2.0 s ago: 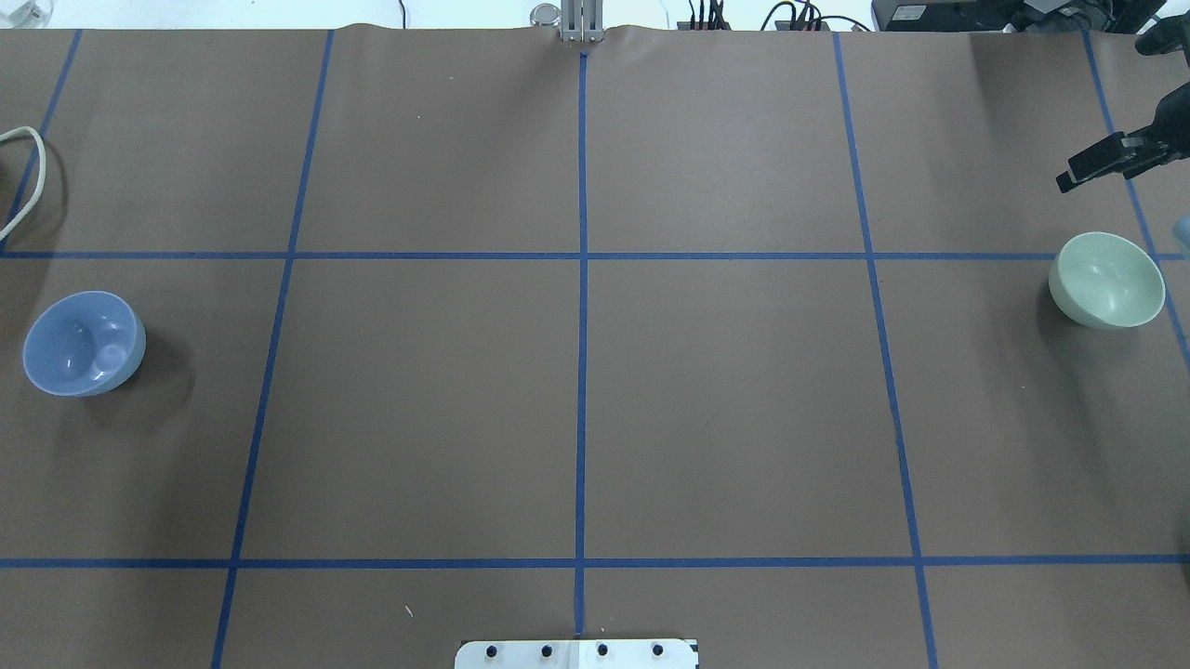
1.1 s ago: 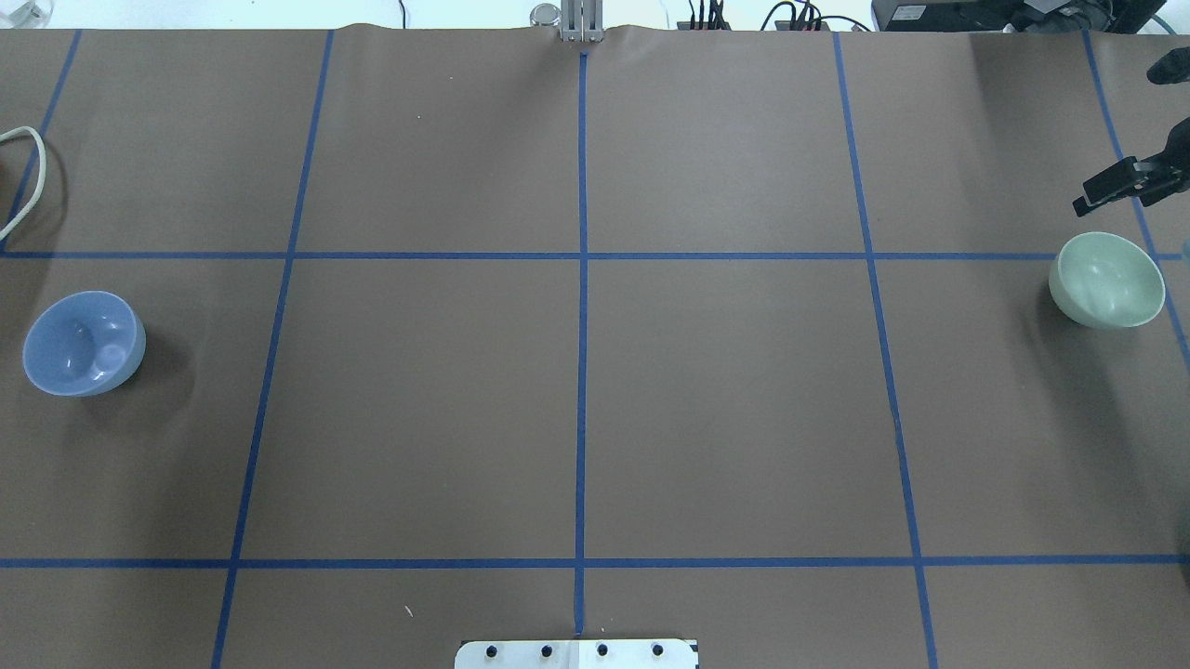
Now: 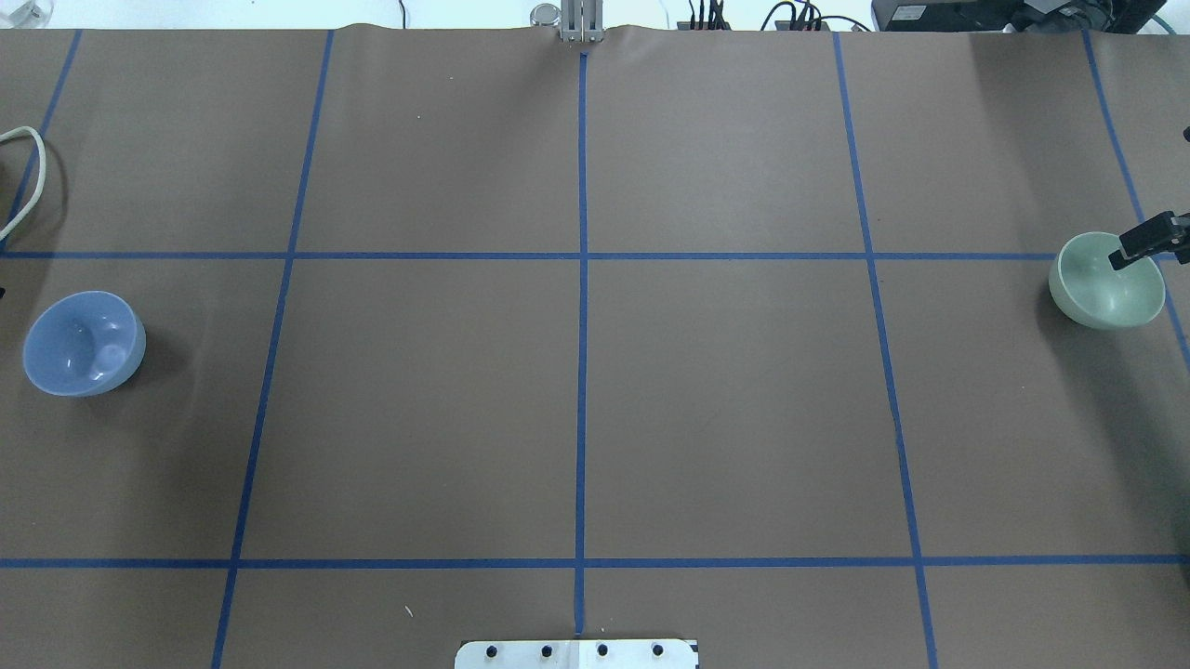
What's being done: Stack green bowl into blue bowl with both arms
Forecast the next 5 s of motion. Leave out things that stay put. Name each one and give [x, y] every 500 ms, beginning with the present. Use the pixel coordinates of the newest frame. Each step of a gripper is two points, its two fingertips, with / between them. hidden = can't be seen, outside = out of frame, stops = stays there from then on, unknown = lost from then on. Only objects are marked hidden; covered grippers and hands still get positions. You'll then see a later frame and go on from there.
blue bowl: [84, 344] [84, 344] [84, 344] [84, 344] [84, 344] [84, 344] [84, 344] [85, 341] [95, 328] [105, 327] [164, 306]
green bowl: [1106, 281] [1106, 281] [1106, 281] [1106, 281] [1106, 281] [1106, 281] [1105, 281] [1102, 281] [1096, 281] [1083, 274] [1046, 246]
robot's left gripper: outside outside/[44, 292] [2, 286]/[57, 300] [10, 295]/[64, 309] [18, 298]/[72, 312] [30, 302]/[72, 313] [41, 305]/[70, 312] [49, 306]/[66, 311] [57, 308]/[61, 309] [66, 315]/[68, 315] [110, 290]/[112, 290]
robot's right gripper: [1114, 263]/[1175, 258] [1114, 265]/[1175, 260] [1114, 265]/[1175, 260] [1118, 272]/[1179, 268] [1126, 284]/[1187, 281] [1122, 280]/[1175, 276] [1124, 277]/[1156, 275] [1127, 279]/[1151, 277] [1133, 278]/[1144, 278] [1128, 275]/[1131, 275] [1095, 243]/[1097, 243]

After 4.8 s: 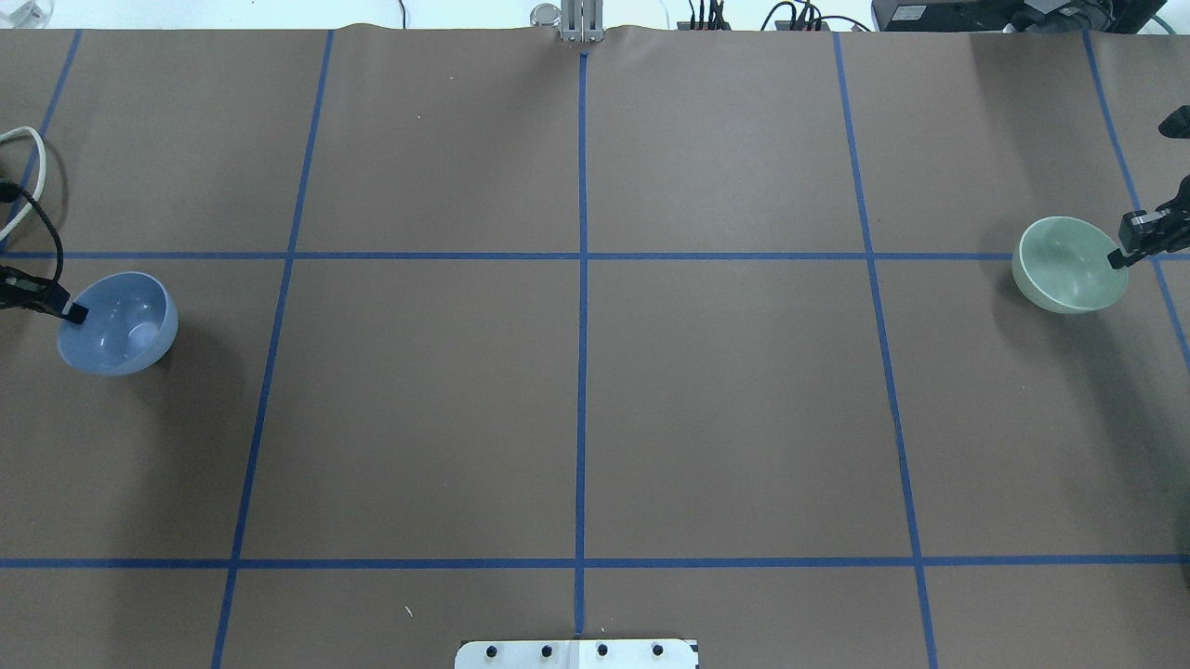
blue bowl: [117, 323] [219, 284] [396, 315] [474, 329] [527, 338] [577, 348] [581, 358] stops
green bowl: [1071, 264] [1017, 225] [940, 209] [889, 198] [844, 188] [803, 178] [802, 177] [803, 178] [805, 180] [787, 173] [698, 199]
robot's left gripper: [82, 308]/[84, 309] [180, 273]/[182, 273] [355, 304]/[357, 304] [474, 314]/[477, 314] [520, 321]/[522, 322] [527, 332]/[530, 332] [533, 344]/[535, 344] [534, 345]/[536, 345] [536, 345]/[542, 346] [507, 333]/[560, 345] [377, 262]/[437, 274]
robot's right gripper: [1113, 264]/[1116, 264] [1060, 220]/[1062, 219] [980, 203]/[983, 203] [917, 186]/[920, 186] [864, 173]/[866, 173] [847, 173]/[850, 173] [846, 172]/[848, 171] [848, 173]/[850, 172] [848, 176]/[850, 175] [840, 171]/[842, 171] [752, 194]/[755, 194]

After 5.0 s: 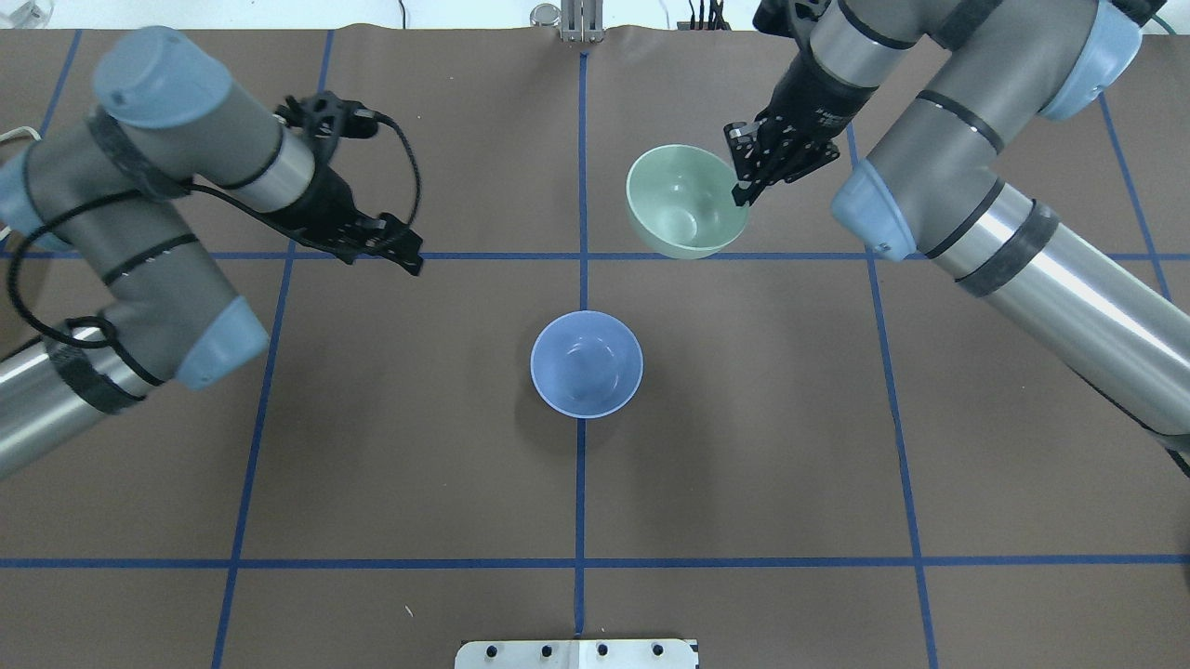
green bowl: [688, 203] [593, 284] [578, 319] [588, 329] [583, 341] [582, 350] [587, 350] stops
robot's left gripper: [360, 255]/[420, 267] [142, 188]/[200, 205] [36, 161]/[96, 177] [27, 161]/[88, 176] [26, 163]/[87, 177] [25, 164]/[87, 178] [26, 163]/[87, 178] [27, 161]/[88, 176] [26, 164]/[87, 179] [16, 162]/[78, 176] outside
robot's right gripper: [742, 200]/[745, 200] [640, 285]/[643, 285] [632, 315]/[635, 315] [640, 324]/[643, 324] [635, 338]/[638, 337] [633, 345]/[636, 344] [638, 343]/[641, 342] [638, 343]/[648, 342] [613, 342]/[669, 337] [659, 299]/[728, 299] [867, 187]/[937, 181]

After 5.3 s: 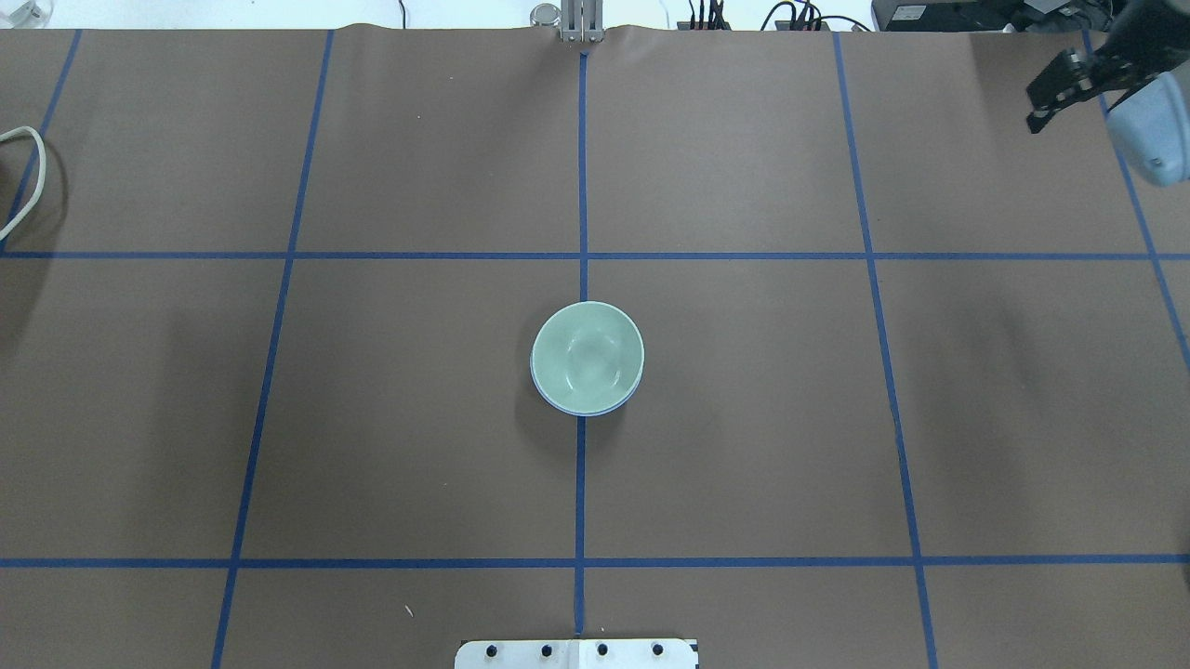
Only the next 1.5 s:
robot's right gripper: [1034, 130]/[1109, 122] [1174, 125]/outside outside outside

